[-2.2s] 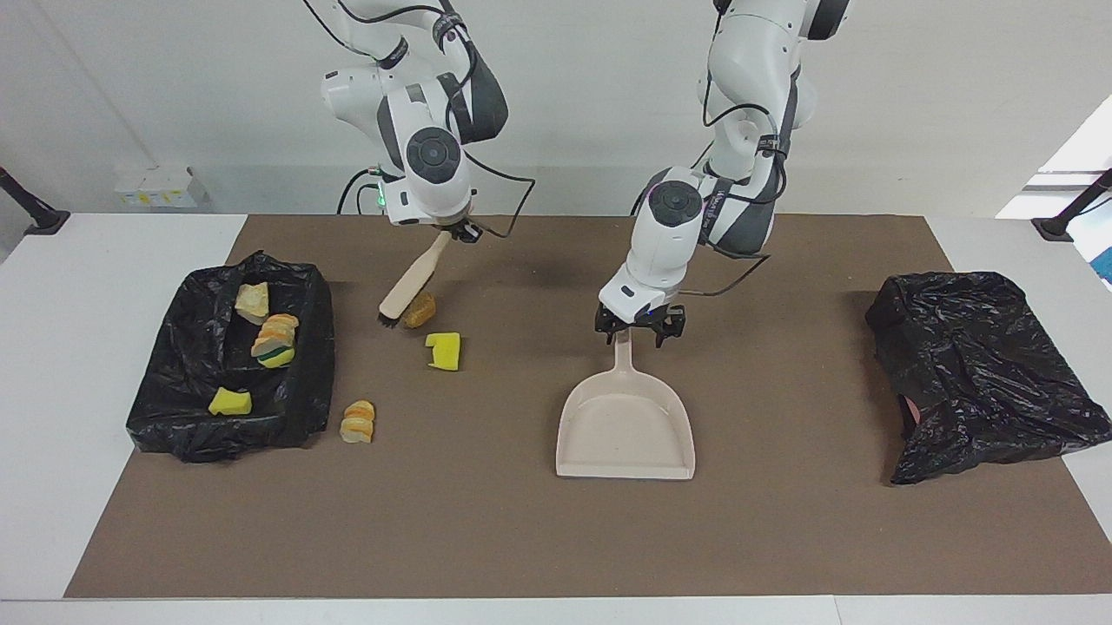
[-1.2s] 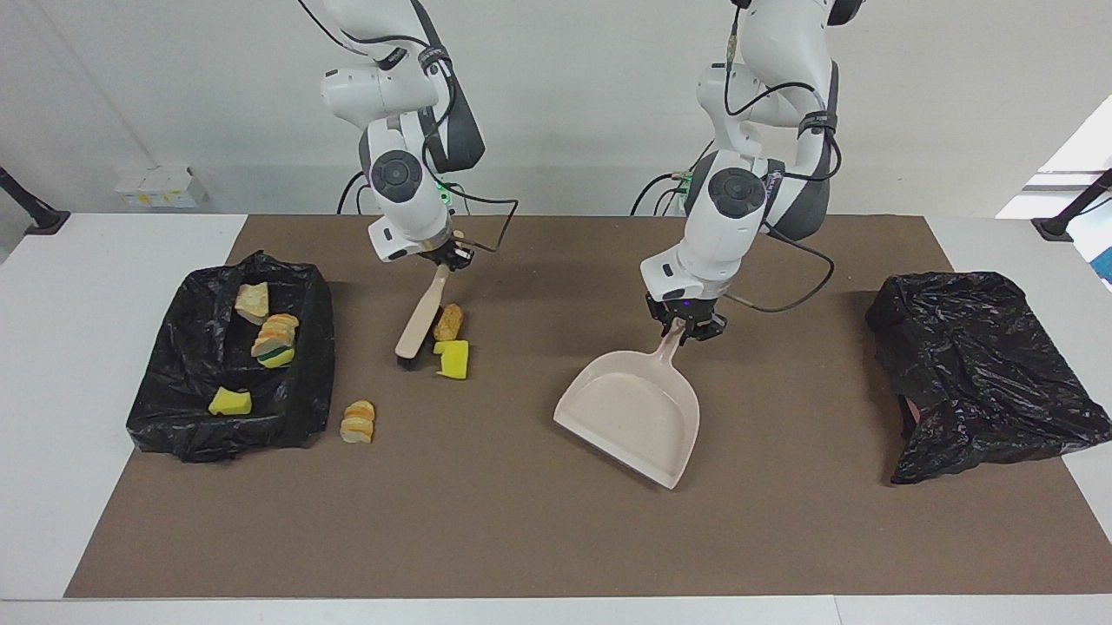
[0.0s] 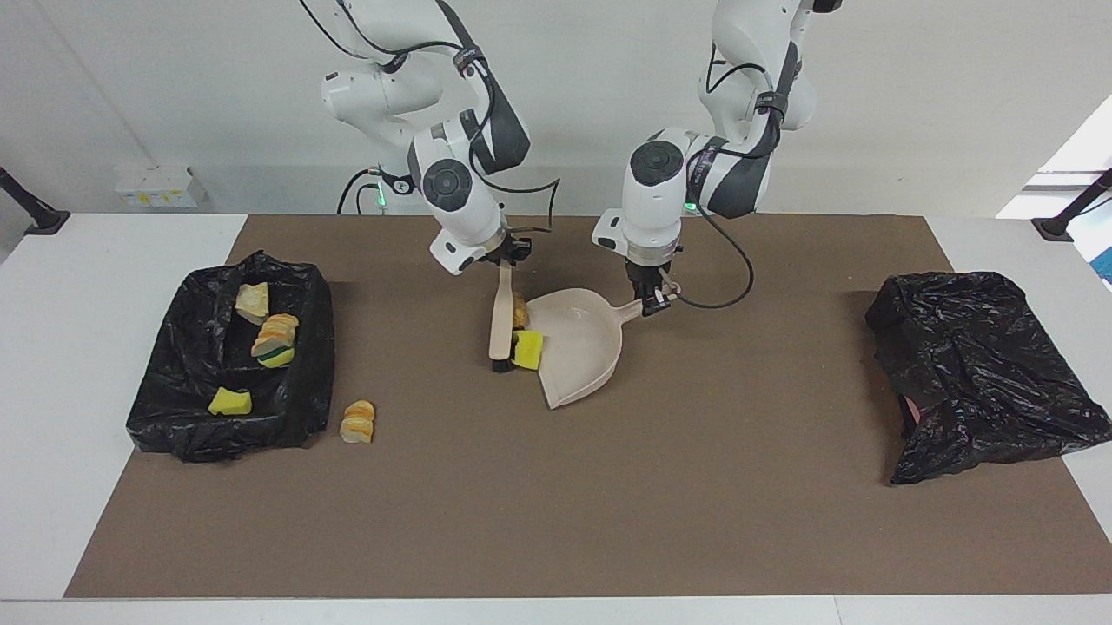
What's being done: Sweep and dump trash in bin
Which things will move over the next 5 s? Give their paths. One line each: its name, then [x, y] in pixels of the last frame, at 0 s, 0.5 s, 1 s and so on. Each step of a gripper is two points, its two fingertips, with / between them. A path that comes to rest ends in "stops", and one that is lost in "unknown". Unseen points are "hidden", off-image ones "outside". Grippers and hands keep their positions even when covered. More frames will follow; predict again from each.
beige dustpan: [579, 342] [579, 342] [589, 345] [594, 344] [595, 339] [593, 330] [592, 330] [592, 330] [594, 330] [612, 341] [657, 356]
wooden hand brush: [502, 318] [547, 306] [540, 306] [447, 328] [371, 360] [334, 391] [404, 374] [507, 318] [544, 309] [549, 300] [546, 285]
yellow sponge piece: [528, 349] [575, 344] [585, 340] [593, 339] [594, 334] [591, 325] [591, 325] [591, 325] [605, 322] [626, 331] [671, 347]
brown oval bread roll: [518, 311] [526, 312] [537, 323] [542, 318] [539, 317] [537, 314] [537, 314] [543, 304] [571, 295] [590, 303] [631, 314]
striped cut bread piece: [358, 422] [358, 422] [358, 422] [358, 422] [358, 422] [358, 422] [420, 401] [528, 341] [568, 324] [590, 333] [631, 347]
robot's left gripper: [640, 303]/[647, 315] [643, 307]/[649, 319] [659, 317]/[663, 329] [668, 319]/[671, 332] [668, 318]/[671, 331] [664, 311]/[666, 324] [664, 311]/[666, 324] [665, 312]/[667, 324] [666, 312]/[668, 325] [685, 322]/[687, 335] [737, 339]/[741, 353]
robot's right gripper: [500, 263]/[512, 263] [536, 251]/[548, 250] [531, 251]/[544, 250] [453, 271]/[466, 272] [354, 305]/[368, 308] [332, 330]/[347, 332] [393, 315]/[406, 315] [495, 260]/[507, 259] [539, 252]/[552, 250] [538, 245]/[551, 243] [535, 235]/[547, 233]

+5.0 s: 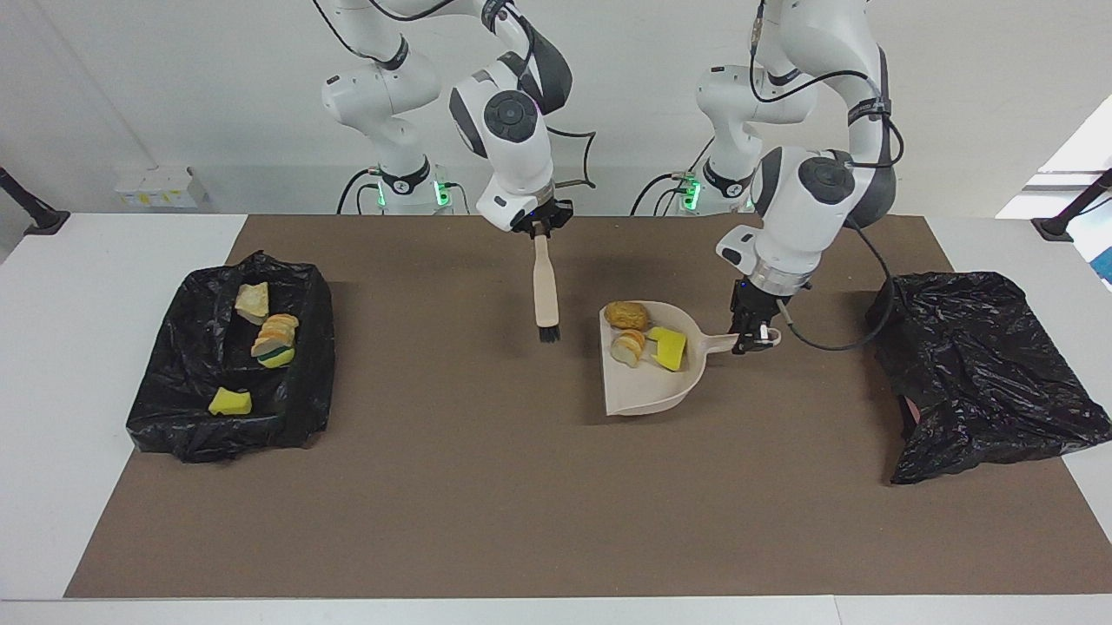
beige dustpan: [653, 356] [736, 359] [841, 347] [933, 327] [1015, 306] [1041, 319] [1061, 313] [1042, 312] [958, 330] [839, 343] [728, 355]
wooden hand brush: [546, 286] [563, 252] stops
yellow sponge piece: [667, 347] [748, 349] [850, 337] [941, 318] [1020, 296] [1028, 317] [986, 339] stops
brown oval bread roll: [627, 314] [700, 316] [802, 304] [891, 288] [963, 271] [931, 296] stops
striped cut bread piece: [627, 347] [705, 351] [807, 339] [892, 321] [963, 306] [926, 322] stops
robot's left gripper: [733, 338]/[737, 352] [824, 335]/[831, 350] [939, 325]/[948, 340] [1041, 299]/[1051, 314] outside outside outside outside [1033, 255]/[1051, 268] [893, 265]/[911, 275] [759, 270]/[776, 277]
robot's right gripper: [534, 236]/[547, 235] [551, 206]/[563, 206] [560, 217]/[572, 217] [557, 218]/[573, 218] [544, 223]/[581, 224] [505, 252]/[553, 250] [417, 237]/[475, 236] [305, 206]/[371, 209] [295, 203]/[360, 206] stops

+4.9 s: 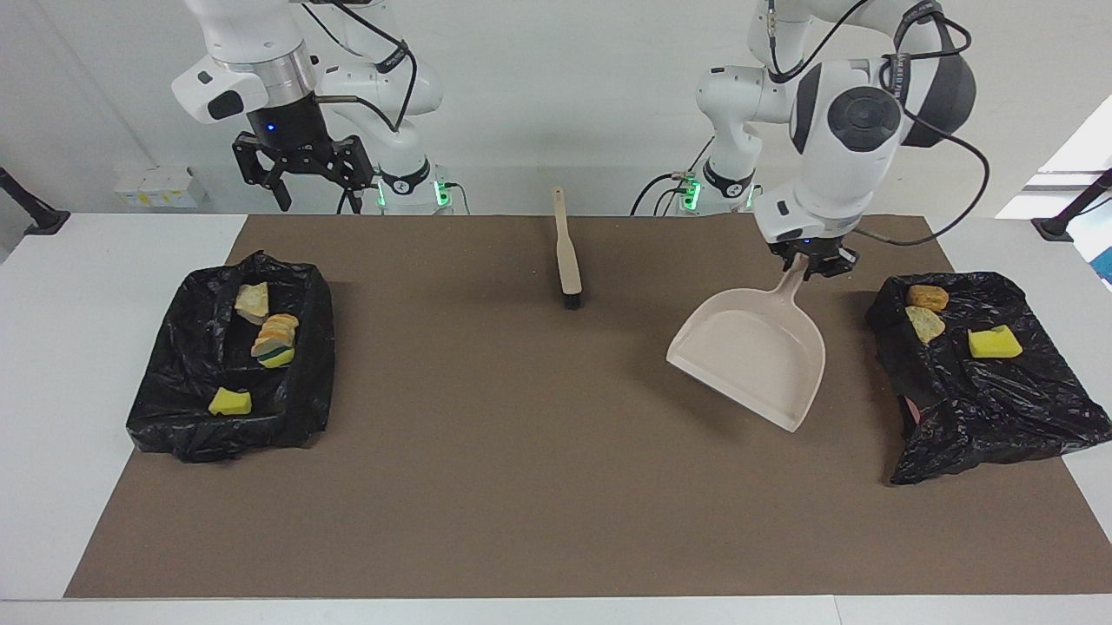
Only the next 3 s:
beige dustpan: [752, 351] [627, 373] [586, 423] stops
robot's left gripper: [786, 269]/[803, 276] [651, 293]/[667, 298] [591, 343]/[607, 346] [595, 342]/[634, 344] [685, 370]/[735, 369] [802, 358]/[855, 361] [846, 282]/[901, 282]

